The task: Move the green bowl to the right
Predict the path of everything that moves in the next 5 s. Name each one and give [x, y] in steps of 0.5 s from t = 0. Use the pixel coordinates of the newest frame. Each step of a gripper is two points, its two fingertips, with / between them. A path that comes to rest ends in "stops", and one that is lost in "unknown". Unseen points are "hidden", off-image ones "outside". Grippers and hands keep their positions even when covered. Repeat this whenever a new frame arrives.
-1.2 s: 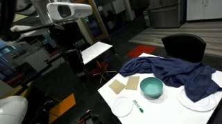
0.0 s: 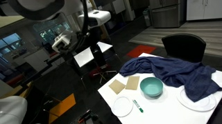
gripper: [106, 71]/[101, 61] [119, 68]/[115, 58] [127, 75]/[124, 64] [134, 83]/[131, 72] [140, 91]/[137, 79] [148, 95]/[144, 84] [150, 96]/[146, 85] [152, 97]/[148, 86] [154, 99]/[150, 88] [154, 97]/[152, 93] [154, 95]/[154, 94]

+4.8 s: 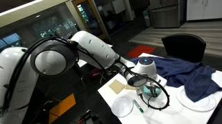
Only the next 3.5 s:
green bowl: [152, 87] [153, 88] [155, 95] [158, 102] [158, 107] [156, 107] stops
gripper: [154, 95]/[154, 94] [156, 97]/[156, 96] [158, 105]/[158, 104] [157, 113]/[157, 112] [154, 118]/[154, 117] outside/[151, 116] [142, 121]/[147, 106] [139, 113]/[138, 97]

